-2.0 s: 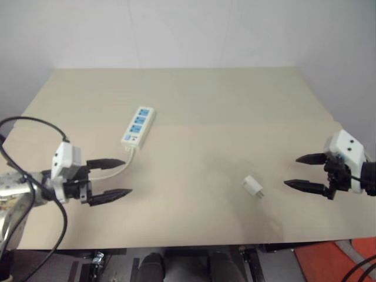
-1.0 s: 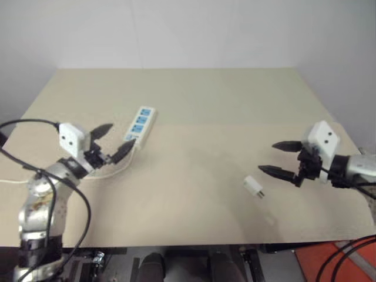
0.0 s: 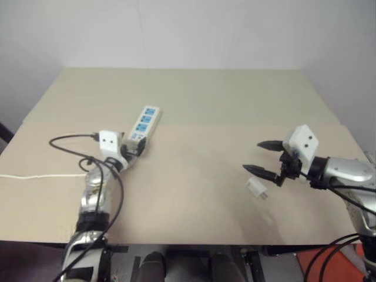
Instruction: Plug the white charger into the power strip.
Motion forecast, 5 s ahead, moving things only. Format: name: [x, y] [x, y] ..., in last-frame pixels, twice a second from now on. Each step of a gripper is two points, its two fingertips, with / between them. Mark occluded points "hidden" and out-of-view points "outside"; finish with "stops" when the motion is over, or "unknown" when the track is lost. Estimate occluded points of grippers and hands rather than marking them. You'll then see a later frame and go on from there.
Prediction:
white power strip with blue sockets: [144, 127] [146, 126] [177, 145] [179, 147] [179, 147] [179, 147] [179, 147] [180, 148] [183, 153] [192, 172] [195, 174]
left gripper: [124, 132]/[146, 137] [129, 135]/[147, 138] [155, 146]/[169, 158] [159, 146]/[172, 161] [157, 143]/[170, 160] [156, 148]/[169, 164] [159, 148]/[171, 164] [161, 148]/[172, 162] [163, 151]/[173, 165] [170, 164]/[175, 183] [174, 166]/[178, 186]
right gripper: [257, 145]/[243, 166] [260, 143]/[244, 164] [262, 145]/[246, 166] [262, 144]/[246, 165] [262, 145]/[246, 166] [263, 147]/[246, 167] [266, 146]/[249, 166] [266, 145]/[249, 166] [266, 145]/[249, 166] [266, 148]/[251, 169] [262, 163]/[249, 182]

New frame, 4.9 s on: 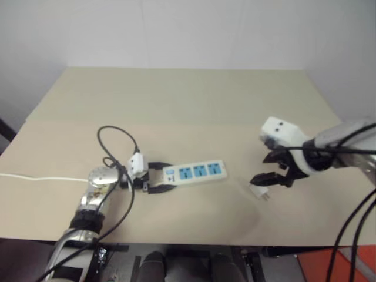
white power strip with blue sockets: [194, 173] [197, 177] [199, 182] [199, 182] [199, 182] [199, 182] [198, 185] [197, 190] stops
white charger: [257, 187] [257, 187] [257, 187] [257, 187] [260, 187] [262, 179] [229, 173] [187, 167] [186, 171] [185, 175] [185, 178]
left gripper: [173, 166]/[177, 186] [175, 169]/[178, 189] [177, 172]/[179, 193] [177, 172]/[179, 194] [177, 172]/[179, 194] [176, 173]/[179, 194] [175, 175]/[177, 197] [175, 178]/[176, 200] stops
right gripper: [263, 162]/[249, 182] [262, 165]/[248, 183] [261, 169]/[246, 183] [259, 175]/[243, 188] [257, 179]/[247, 186] [257, 173]/[247, 180] [223, 166]/[217, 174] [180, 160]/[178, 170] [179, 164]/[178, 174] [179, 168]/[178, 177] [179, 170]/[177, 180]

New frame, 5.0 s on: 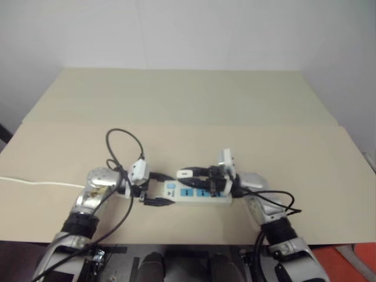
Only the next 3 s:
right gripper: [179, 170]/[177, 180] [183, 171]/[181, 181] [184, 172]/[182, 182] [186, 169]/[184, 183] [193, 164]/[190, 185] [203, 164]/[201, 186] [224, 167]/[223, 192]

